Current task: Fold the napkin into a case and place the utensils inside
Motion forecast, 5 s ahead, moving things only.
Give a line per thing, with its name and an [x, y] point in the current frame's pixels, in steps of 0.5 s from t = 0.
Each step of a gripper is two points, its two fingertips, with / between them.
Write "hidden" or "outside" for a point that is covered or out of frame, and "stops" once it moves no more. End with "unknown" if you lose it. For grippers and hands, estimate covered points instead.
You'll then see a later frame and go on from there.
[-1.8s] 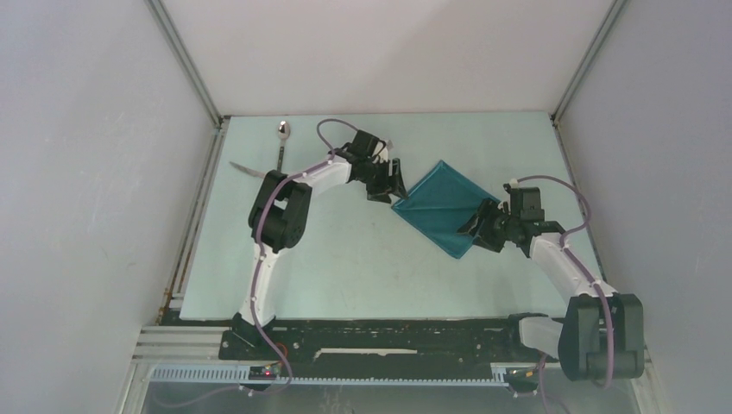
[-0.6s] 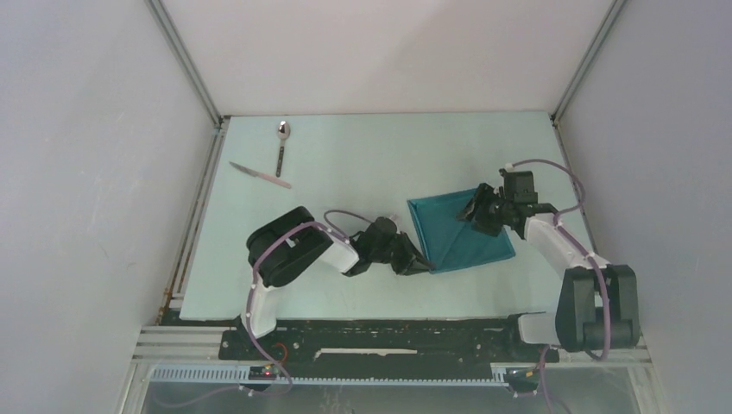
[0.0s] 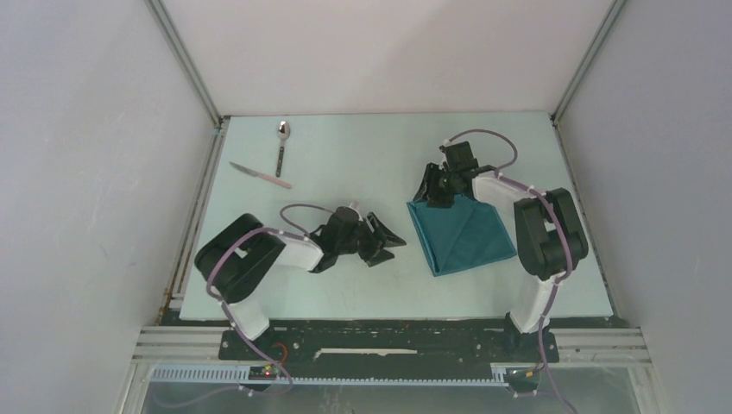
robot's left gripper: [395, 255]/[405, 243] [378, 249]/[391, 239] [377, 248]/[391, 239] [377, 248]/[391, 238] [378, 247]/[392, 237] [392, 235]/[405, 226] [430, 201]/[432, 198] [427, 209]/[427, 209] stops
robot's right gripper: [415, 201]/[427, 205] [415, 204]/[423, 205] [420, 206]/[422, 206] [418, 206]/[418, 206] [412, 199]/[416, 200] [415, 205]/[427, 208] [427, 242]/[440, 250] [422, 244]/[432, 251] [416, 253]/[425, 260] [419, 263]/[428, 270] [423, 251]/[431, 259]

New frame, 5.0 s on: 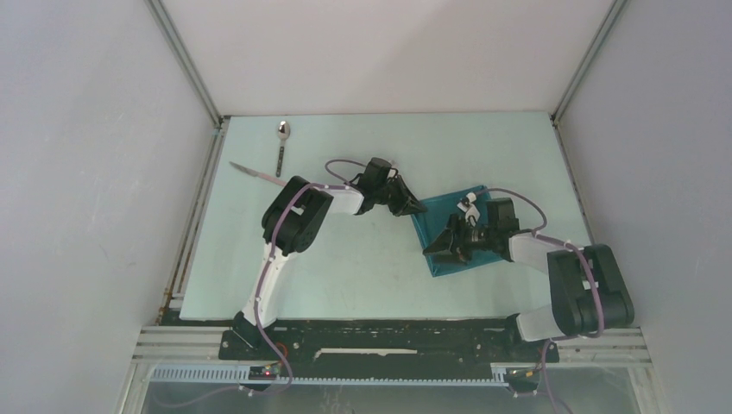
robot's left gripper: [425, 209]/[425, 209] [425, 209]/[425, 209] [421, 195]/[425, 191] [381, 207]/[388, 201] [375, 221]/[382, 215] [375, 222]/[383, 215] [387, 234]/[398, 220] [409, 223]/[420, 208] [413, 218]/[420, 209] [415, 215]/[418, 211] [415, 211]/[415, 211]

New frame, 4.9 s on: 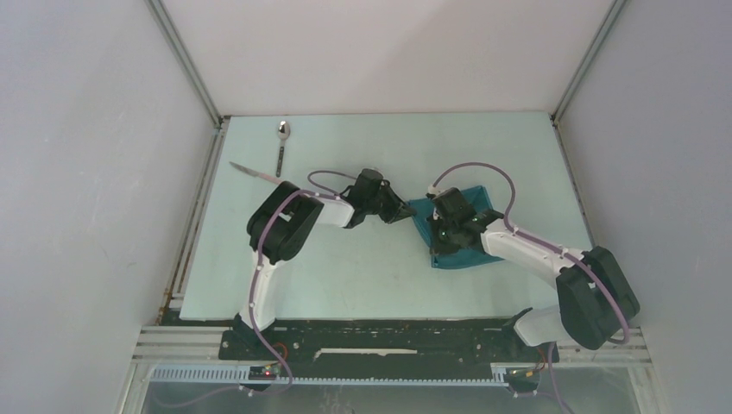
teal cloth napkin: [459, 228] [409, 227] [354, 225] [332, 230] [365, 233] [374, 233] [381, 232] stops
robot's left gripper: [414, 211]/[414, 211] [396, 206]/[396, 206] [327, 186]/[327, 186] [358, 180]/[358, 180] [410, 200]/[410, 200] [406, 189]/[427, 184] [405, 246]/[422, 250] [407, 255]/[417, 258] [410, 260]/[413, 261] [414, 265]/[414, 265] [422, 268]/[422, 268]
robot's right gripper: [432, 252]/[432, 252] [415, 253]/[415, 253] [340, 248]/[340, 248] [355, 237]/[355, 237] [404, 253]/[404, 253] [430, 256]/[440, 263] [430, 231]/[435, 237] [422, 257]/[428, 261] stops

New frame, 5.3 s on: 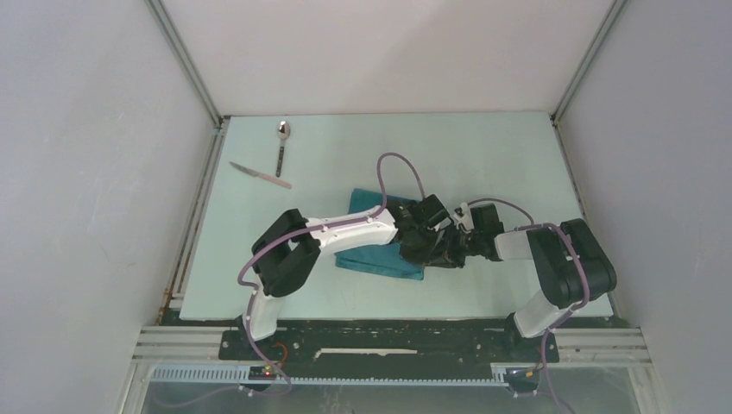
robot's left gripper: [424, 268]/[424, 268] [425, 273]/[425, 273] [417, 270]/[429, 275] [351, 242]/[371, 241] [331, 252]/[351, 248] [339, 255]/[343, 254] [336, 260]/[340, 259] [338, 265]/[338, 265] [324, 251]/[344, 248] [359, 200]/[362, 199] [358, 198]/[360, 197]
robot's right gripper: [423, 262]/[424, 262] [423, 262]/[423, 262] [422, 259]/[426, 263] [429, 259]/[442, 265] [417, 272]/[425, 276] [418, 276]/[421, 277] [418, 276]/[419, 277] [418, 276]/[420, 277] [424, 265]/[436, 270] [404, 220]/[413, 226] [407, 244]/[416, 250]

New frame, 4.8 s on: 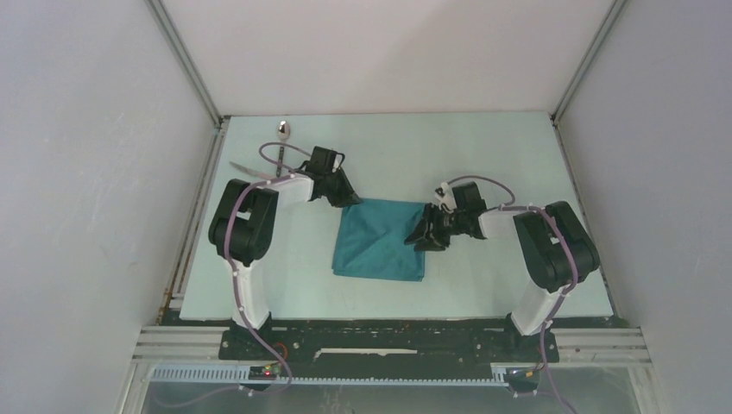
teal cloth napkin: [381, 239] [381, 239] [381, 239] [381, 239] [381, 239] [382, 239] [388, 239] [412, 234] [423, 228] stops
robot's left gripper: [358, 201]/[359, 200] [352, 196]/[362, 190] [351, 252]/[359, 248] [345, 254]/[358, 249] [337, 248]/[356, 242] [333, 247]/[352, 240] [332, 240]/[352, 234] [343, 237]/[362, 230] [351, 239]/[368, 231] [354, 233]/[370, 225] [371, 210]/[385, 202]
robot's right gripper: [405, 241]/[414, 247] [409, 233]/[420, 239] [407, 213]/[417, 220] [406, 220]/[419, 224] [416, 276]/[429, 280] [413, 276]/[421, 279] [432, 272]/[432, 272] [465, 246]/[465, 246] [487, 231]/[498, 237] [445, 233]/[459, 234] [457, 219]/[469, 224]

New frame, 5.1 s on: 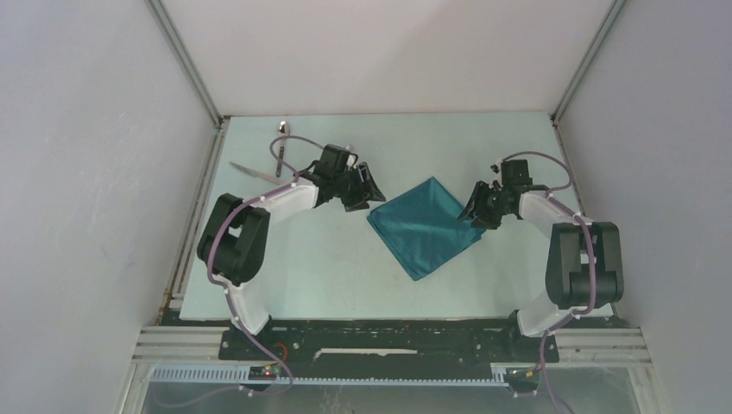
robot's left gripper: [370, 206]/[384, 199] [365, 216]/[376, 212] [369, 219]/[374, 217] [369, 219]/[372, 218] [369, 219]/[371, 218] [364, 219]/[376, 213] [359, 233]/[374, 216] [373, 225]/[379, 212] [371, 219]/[374, 213] [365, 218]/[365, 218] [356, 226]/[356, 226]
robot's right gripper: [459, 219]/[470, 225] [454, 225]/[468, 228] [404, 266]/[421, 256] [406, 278]/[419, 268] [413, 273]/[418, 269] [415, 268]/[415, 268] [413, 256]/[413, 256] [416, 249]/[416, 249] [416, 252]/[416, 252] [412, 258]/[412, 258] [398, 277]/[398, 277]

